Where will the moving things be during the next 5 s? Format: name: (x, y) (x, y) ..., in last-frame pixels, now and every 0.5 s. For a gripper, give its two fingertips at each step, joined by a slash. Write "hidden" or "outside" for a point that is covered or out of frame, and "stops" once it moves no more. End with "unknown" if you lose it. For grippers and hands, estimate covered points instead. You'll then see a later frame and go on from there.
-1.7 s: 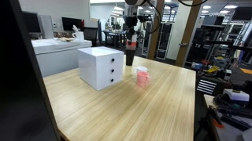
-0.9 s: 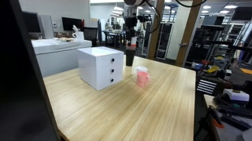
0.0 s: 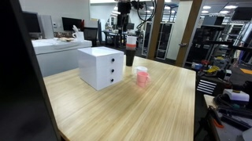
pink mug: (143, 79) (143, 79) (143, 79) (143, 79) (143, 79) (143, 79) (143, 79) (144, 79) (147, 68) (144, 48) (138, 35)
gripper: (125, 32)/(120, 34) (121, 43)/(118, 45) (127, 52)/(126, 55) (141, 61)/(142, 65) (143, 70)/(146, 77) (139, 70)/(143, 78) (139, 72)/(143, 80) (141, 74)/(143, 80) (145, 65)/(147, 70) (143, 44)/(143, 46) (135, 29)/(133, 30)

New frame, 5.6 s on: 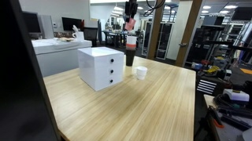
pink mug: (130, 24) (132, 27) (132, 35) stops
gripper: (131, 21)/(128, 22) (134, 25)/(130, 26) (133, 33)/(129, 34) (133, 33)/(128, 35) (133, 29)/(127, 31) (126, 25)/(119, 26) (129, 37)/(126, 39) (132, 53)/(131, 58) (141, 65)/(140, 71) (147, 67)/(147, 74) (147, 68)/(146, 74)

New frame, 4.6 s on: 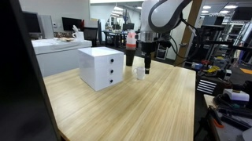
white mug: (141, 73) (141, 73) (141, 73) (141, 73) (146, 75) (145, 68) (146, 60) (145, 50) (143, 41) (142, 31) (142, 21)
gripper: (147, 67)/(147, 73) (147, 68)/(146, 75) (145, 71)/(144, 78) (144, 74)/(143, 79) (150, 75)/(150, 79) (149, 69)/(149, 73) (151, 62)/(152, 65) (150, 52)/(150, 55) (147, 44)/(147, 46) (145, 34)/(144, 36) (145, 25)/(143, 26)

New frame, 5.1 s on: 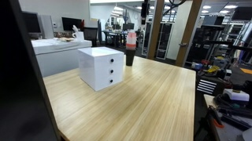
white mug: (142, 20) (141, 17) (138, 19) (134, 24) (131, 27) (130, 30) (130, 30) (131, 31) stops
gripper: (145, 24)/(143, 25) (145, 21)/(142, 21) (141, 22)/(138, 23) (137, 26)/(134, 27) (134, 29)/(130, 30) (133, 32)/(130, 33) (135, 32)/(132, 33) (136, 33)/(132, 34) (136, 32)/(132, 33) stops

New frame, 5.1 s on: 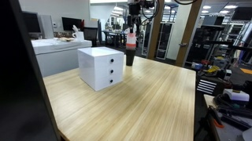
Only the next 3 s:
gripper: (138, 32)/(132, 33) (136, 27)/(130, 28) (140, 23)/(135, 23) (152, 29)/(148, 29) (158, 31)/(155, 30) stops

